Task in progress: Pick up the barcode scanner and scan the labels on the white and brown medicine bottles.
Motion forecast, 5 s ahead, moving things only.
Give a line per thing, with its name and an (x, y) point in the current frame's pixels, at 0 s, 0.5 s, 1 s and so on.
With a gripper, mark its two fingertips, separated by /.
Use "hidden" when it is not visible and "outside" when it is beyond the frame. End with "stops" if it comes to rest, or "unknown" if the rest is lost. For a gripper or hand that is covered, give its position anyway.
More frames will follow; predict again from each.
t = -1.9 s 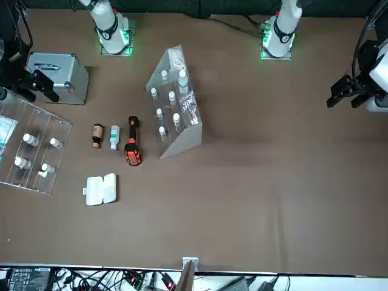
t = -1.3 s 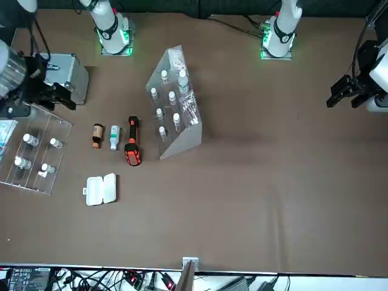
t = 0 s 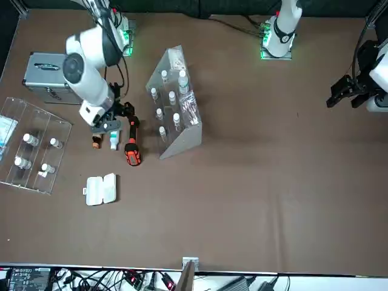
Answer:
red and black barcode scanner: (133, 142) (133, 142) (133, 142) (133, 142) (133, 142) (133, 142) (133, 142) (133, 142) (132, 142) (131, 142) (128, 136)
left gripper: (133, 115)/(119, 116) (136, 122)/(122, 123) (139, 129)/(125, 129) (139, 130)/(126, 131) (140, 132)/(126, 133) (141, 134)/(127, 135) (141, 135)/(127, 135) (141, 137)/(128, 137) (137, 138)/(130, 138) (136, 137)/(129, 137) (133, 130)/(126, 130)

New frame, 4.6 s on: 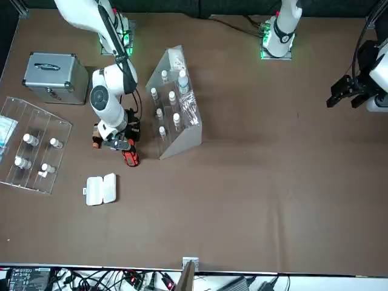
red and black barcode scanner: (130, 142) (127, 134) (123, 126) (114, 119) (109, 114) (109, 113) (103, 113) (93, 112) (87, 111) stops
left gripper: (136, 137)/(129, 137) (133, 128)/(126, 128) (129, 120)/(121, 120) (119, 113)/(112, 114) (114, 109)/(106, 109) (113, 108)/(106, 109) (108, 108)/(100, 108) (98, 106)/(90, 107) (92, 106)/(84, 106) stops

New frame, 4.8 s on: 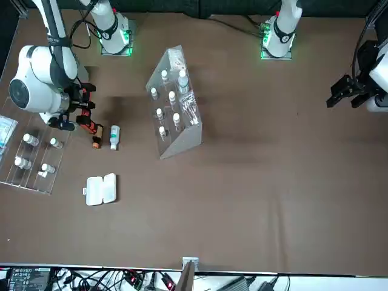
red and black barcode scanner: (86, 111) (87, 112) (87, 112) (90, 116) (104, 122) (114, 127) (122, 132) (129, 136) stops
left gripper: (92, 107)/(84, 107) (92, 107)/(84, 108) (92, 107)/(84, 108) (95, 111)/(87, 111) (108, 116)/(100, 116) (118, 121)/(111, 121) (127, 126)/(120, 127) (135, 131)/(127, 131) (135, 132)/(128, 132) stops

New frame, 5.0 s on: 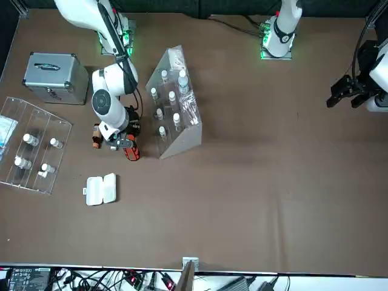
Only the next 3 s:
left gripper: (137, 133)/(130, 134) (143, 134)/(129, 135) (123, 128)/(106, 128) (99, 119)/(79, 122) (82, 115)/(59, 117) (67, 103)/(43, 104) (52, 91)/(28, 90)

